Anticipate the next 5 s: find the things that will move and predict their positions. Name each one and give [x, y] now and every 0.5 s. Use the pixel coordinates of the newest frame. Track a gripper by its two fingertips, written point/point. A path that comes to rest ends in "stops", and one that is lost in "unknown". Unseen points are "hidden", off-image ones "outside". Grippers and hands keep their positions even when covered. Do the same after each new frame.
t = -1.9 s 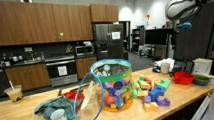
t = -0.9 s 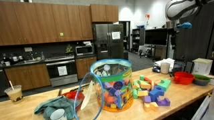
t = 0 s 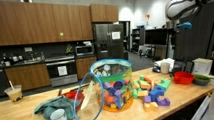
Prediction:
gripper: [175, 47]/[174, 50] [175, 49]/[175, 52] [176, 53]/[176, 56] [169, 55]/[168, 58] [161, 59]/[162, 63] [157, 64]/[160, 69] [157, 65]/[160, 70] [158, 66]/[160, 71] [153, 70]/[155, 75] [148, 73]/[151, 78] [148, 74]/[151, 79]

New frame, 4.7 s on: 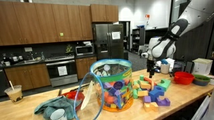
gripper: [148, 72]/[150, 78] [148, 75]/[151, 81] [146, 71]/[148, 77] [142, 73]/[144, 78] [140, 74]/[143, 78] [142, 76]/[145, 79] [141, 76]/[144, 80] [140, 76]/[143, 80] [140, 76]/[143, 80] [141, 78]/[143, 81] [141, 79]/[142, 80]

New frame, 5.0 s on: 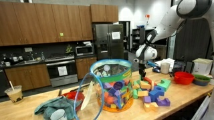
green cylinder block: [141, 79] [141, 78] [143, 75] [146, 73] [148, 70] [150, 73] [153, 75] [156, 74] [158, 75] [158, 77] [158, 80]
gripper: [141, 79]/[142, 80] [141, 78]/[142, 80] [141, 75]/[143, 76] [144, 71]/[145, 73] [148, 70]/[148, 72] [151, 74]/[150, 76] [153, 75]/[152, 77] [158, 74]/[157, 77] [157, 72]/[155, 75] [158, 74]/[156, 76] [159, 79]/[156, 82]

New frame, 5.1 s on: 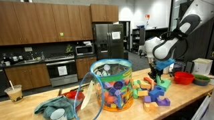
green cylinder block: [158, 80] [159, 81] [160, 82] [160, 83] [157, 83] [154, 82] [152, 82] [152, 81] [151, 79] [153, 79] [154, 78]
blue block with round hole: [159, 90] [159, 90] [159, 90] [158, 90] [156, 89] [153, 88] [152, 87] stops
yellow wedge block: [145, 86] [145, 86] [145, 86] [145, 85] [142, 84] [140, 84] [139, 83] stops
gripper: [159, 80]/[156, 82] [160, 82]/[157, 84] [162, 82]/[158, 84] [161, 83]/[158, 85] [159, 84]/[156, 87] [155, 82]/[151, 84] [154, 81]/[150, 82] [154, 80]/[150, 81] [153, 79]/[149, 80] [149, 81]/[145, 81] [155, 79]/[151, 80]

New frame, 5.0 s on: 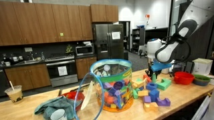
green cylinder block: [154, 78] [154, 76] [154, 77] [153, 80] [152, 82] stops

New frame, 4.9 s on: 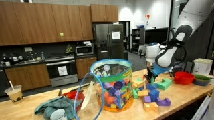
gripper: [153, 81]/[150, 83] [154, 81]/[150, 83] [153, 82]/[149, 83] [152, 83]/[148, 84] [151, 83]/[148, 84] [154, 83]/[147, 84] [155, 81]/[147, 84] [157, 75]/[150, 79] [157, 69]/[152, 73] [155, 69]/[151, 73] [155, 69]/[151, 73]

